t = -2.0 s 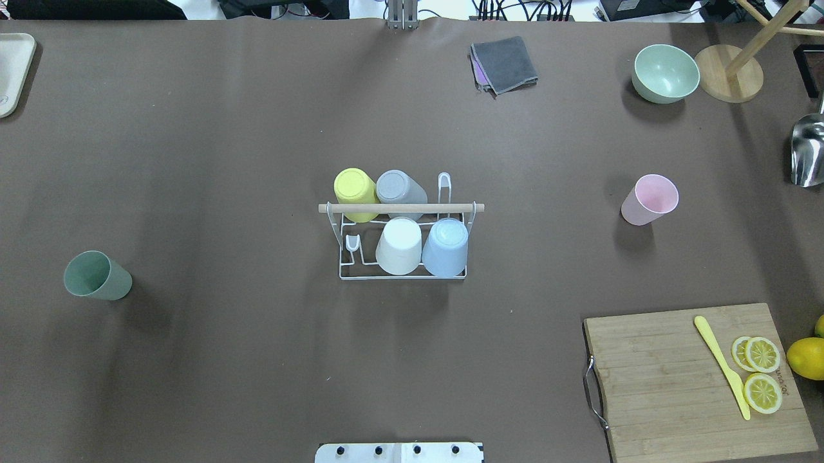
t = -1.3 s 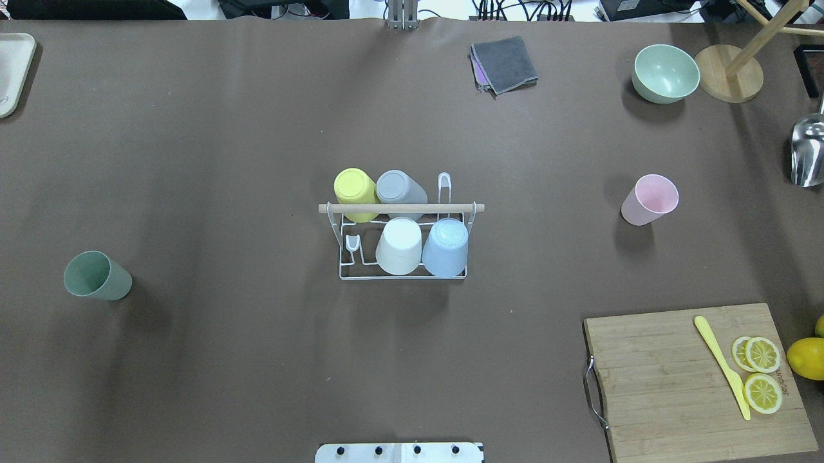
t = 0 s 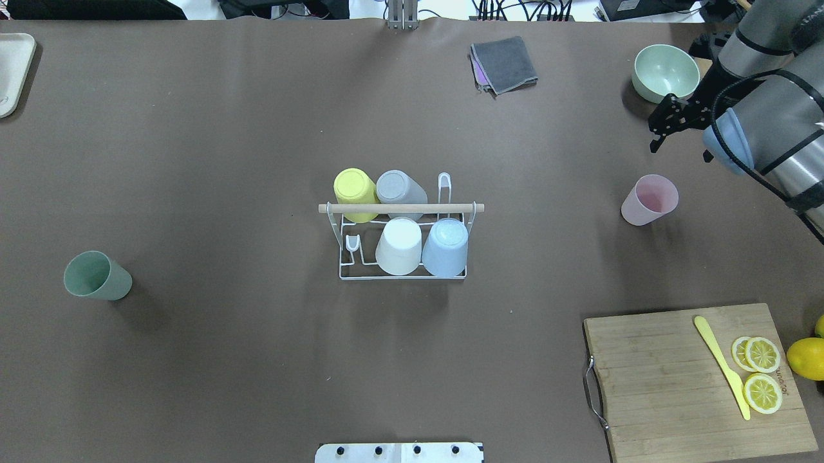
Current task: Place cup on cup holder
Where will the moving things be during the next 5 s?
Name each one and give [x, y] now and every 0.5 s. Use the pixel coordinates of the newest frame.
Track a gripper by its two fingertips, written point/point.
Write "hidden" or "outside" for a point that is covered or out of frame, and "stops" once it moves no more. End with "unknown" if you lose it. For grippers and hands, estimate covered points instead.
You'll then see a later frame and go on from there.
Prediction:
green cup: [98, 277] [98, 277] [98, 277] [98, 277] [98, 277] [98, 277] [98, 277] [98, 277] [91, 282] [82, 288] [85, 266]
robot's left gripper: outside outside outside/[12, 40] outside/[56, 99] [28, 162]/[88, 165] [54, 201]/[109, 207] [67, 234]/[119, 242] [76, 261]/[126, 270] [72, 288]/[115, 297] [73, 296]/[108, 303] [81, 274]/[119, 277]
robot's right gripper: [654, 149]/[704, 157] [637, 153]/[685, 156] [628, 150]/[675, 151] [631, 155]/[678, 154] [630, 165]/[678, 162] [630, 177]/[676, 172] [631, 185]/[677, 182] [630, 192]/[676, 189] [629, 197]/[675, 194] [625, 204]/[670, 201] [627, 208]/[668, 205]

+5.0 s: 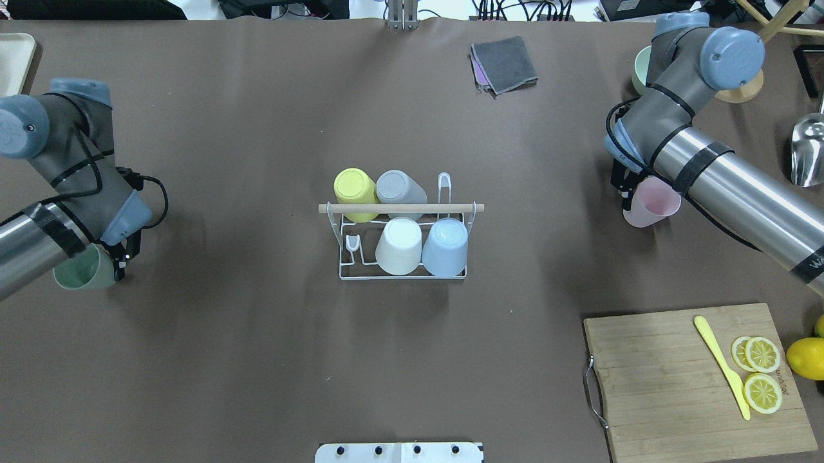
green cup: [85, 266] [99, 202] [105, 128] hidden hidden hidden [251, 28] [288, 87] [329, 153] [343, 182] [353, 203]
pink cup: [653, 202] [654, 187] [654, 130] [668, 100] [688, 83] [708, 67] [710, 61] [654, 78] [587, 100] [544, 114] [506, 126]
robot's left gripper: [81, 274]/[119, 277] [99, 207]/[134, 205] [105, 131]/[138, 125] [125, 70]/[157, 59] [124, 11]/outside outside outside [291, 68]/[322, 77] [323, 141]/[355, 151] [344, 169]/[376, 180] [348, 183]/[380, 193]
robot's right gripper: [627, 208]/[668, 205] [631, 199]/[665, 196] [633, 134]/[662, 133] [622, 90]/[638, 88] [640, 67]/[632, 60] [709, 69]/[677, 56] [726, 66]/[689, 43] [669, 96]/[638, 64] [586, 117]/[560, 81] [540, 145]/[515, 109] [506, 144]/[481, 105]

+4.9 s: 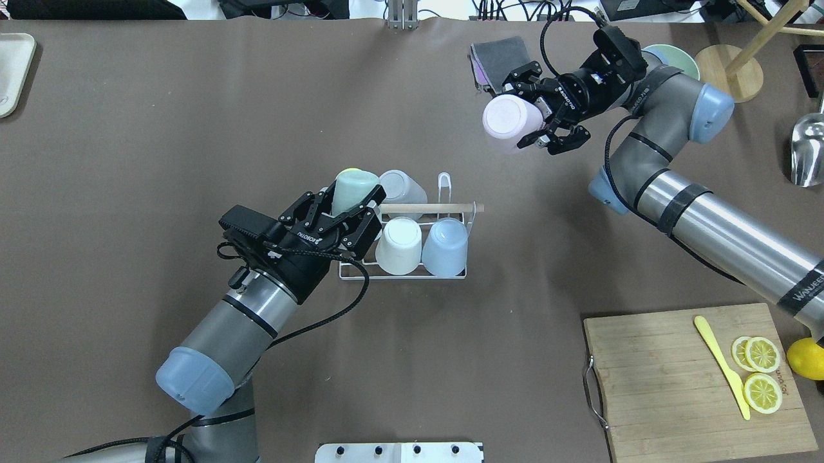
green cup: [354, 202] [352, 207] [350, 211] [350, 231] [349, 251] stops
pink cup: [514, 123] [486, 132] [460, 146] [449, 161] [444, 168] [443, 167] [443, 167] [443, 189] stops
robot's left gripper: [348, 180]/[380, 191] [345, 186]/[377, 196] [342, 189]/[374, 198] [338, 188]/[372, 200] [326, 186]/[372, 203] [299, 137]/[348, 151] [218, 47]/[272, 58] [120, 14]/[175, 28] [46, 32]/[96, 52] outside/[40, 121] outside
robot's right gripper: [516, 145]/[491, 107] [485, 149]/[461, 110] [462, 170]/[438, 133] [450, 189]/[426, 153] [448, 191]/[424, 155] [446, 190]/[422, 154] [447, 191]/[423, 154] [454, 193]/[423, 145] [462, 179]/[431, 131] [507, 113]/[471, 93] [583, 61]/[554, 103]

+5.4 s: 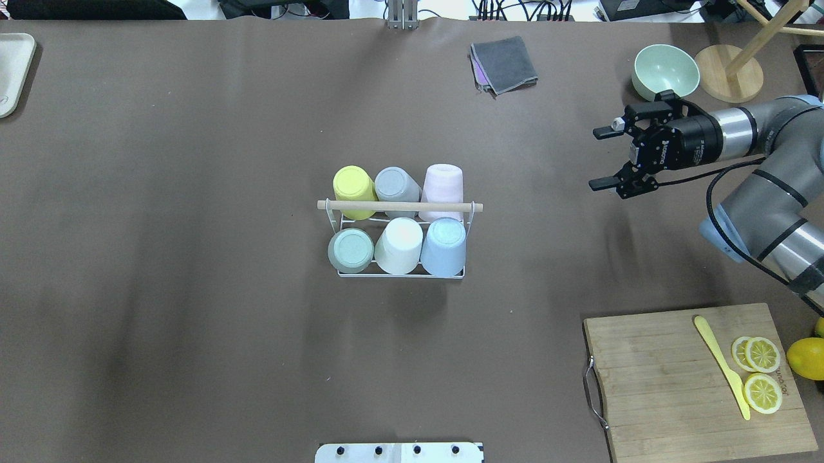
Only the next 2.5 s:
robot's right gripper: [593, 135]/[589, 181] [633, 181]/[658, 219] [712, 233]/[749, 250] [810, 220]/outside outside outside

